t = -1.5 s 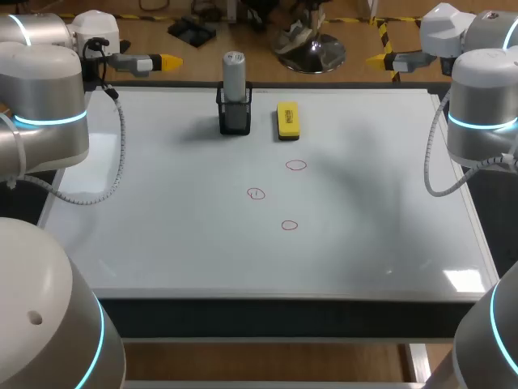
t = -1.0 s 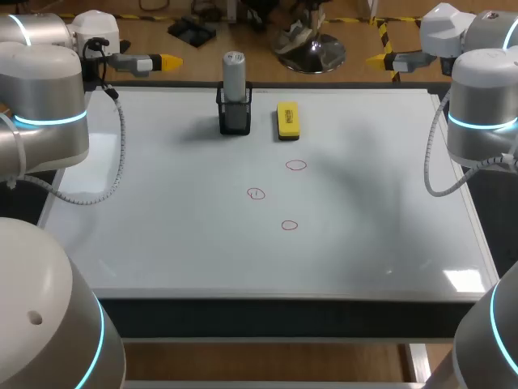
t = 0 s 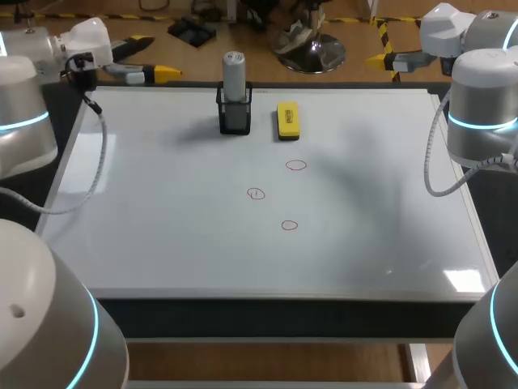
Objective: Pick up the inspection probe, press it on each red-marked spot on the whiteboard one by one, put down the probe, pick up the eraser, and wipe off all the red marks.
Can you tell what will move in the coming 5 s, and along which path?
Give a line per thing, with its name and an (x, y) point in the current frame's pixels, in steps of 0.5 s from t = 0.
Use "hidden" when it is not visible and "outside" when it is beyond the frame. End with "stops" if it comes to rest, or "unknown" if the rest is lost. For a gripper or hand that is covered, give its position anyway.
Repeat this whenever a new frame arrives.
robot's left gripper: (165, 54) (182, 59) (201, 63) (201, 64) (215, 57) (228, 64) (242, 69) (250, 72) (252, 73) (251, 74) (248, 68)

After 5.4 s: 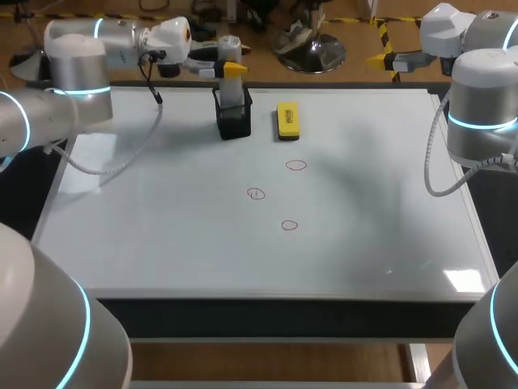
grey cylindrical inspection probe: (231, 75) (228, 59) (203, 59) (177, 59) (162, 63) (153, 69) (144, 75) stops
robot's left gripper: (243, 57) (240, 37) (226, 16) (191, 29) (162, 45) (154, 54) stops
robot's right gripper: (393, 43) (393, 43) (393, 43) (393, 43) (393, 43) (393, 43) (381, 48) (345, 53) (341, 53) (340, 50) (327, 57)

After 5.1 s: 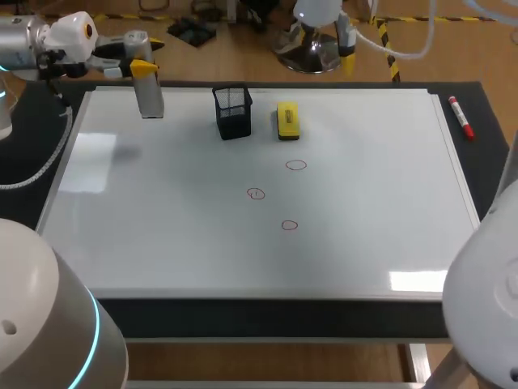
yellow whiteboard eraser: (288, 121) (288, 121) (288, 121) (288, 121) (288, 121) (288, 121) (288, 121) (289, 120) (290, 120) (291, 119) (307, 116)
robot's right gripper: (325, 59) (324, 67) (330, 73) (328, 73) (323, 80) (312, 94) (299, 105) (293, 116) (293, 120) (293, 121) (291, 112)

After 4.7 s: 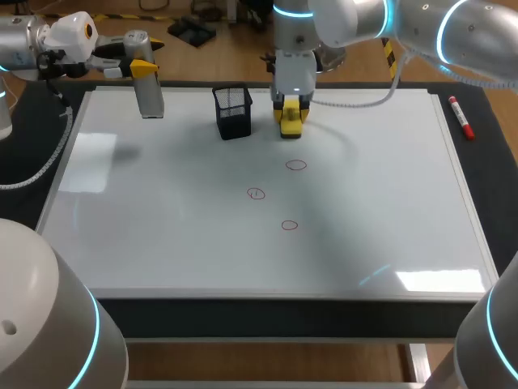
grey cylindrical inspection probe: (144, 75) (144, 75) (144, 75) (144, 75) (144, 75) (146, 79) (157, 93) (187, 119) (214, 136) (238, 148) (245, 152)
yellow whiteboard eraser: (291, 118) (318, 115) (345, 111) (373, 118) (389, 125) stops
robot's left gripper: (154, 53) (154, 53) (154, 53) (154, 53) (154, 53) (154, 53) (164, 72) (196, 98) (232, 121) (253, 130) (263, 134)
robot's right gripper: (292, 119) (301, 108) (341, 106) (377, 121) (391, 127) stops

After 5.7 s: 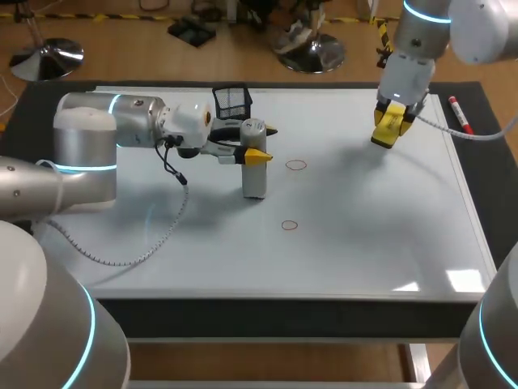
grey cylindrical inspection probe: (254, 158) (254, 157) (253, 157) (240, 160) (204, 172) (166, 189) (151, 197) (136, 204) stops
yellow whiteboard eraser: (390, 126) (390, 126) (390, 126) (390, 126) (390, 126) (390, 126) (390, 126) (390, 126) (366, 129) (317, 139) (274, 158)
robot's left gripper: (268, 141) (269, 141) (268, 141) (254, 142) (217, 152) (178, 169) (151, 181) (141, 182) stops
robot's right gripper: (391, 127) (391, 127) (391, 127) (391, 127) (391, 127) (391, 127) (391, 127) (391, 127) (373, 130) (317, 139) (271, 160)

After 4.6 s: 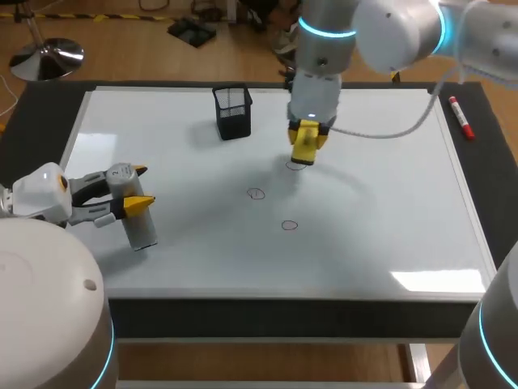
yellow whiteboard eraser: (306, 142) (268, 161) (248, 172) (244, 178) (240, 184) (239, 188) (251, 193) (263, 192) (271, 182) (289, 171) (307, 159)
robot's right gripper: (307, 143) (263, 164) (247, 175) (247, 175) (242, 183) (242, 188) (254, 194) (266, 197) (271, 178) (273, 175) (312, 160)

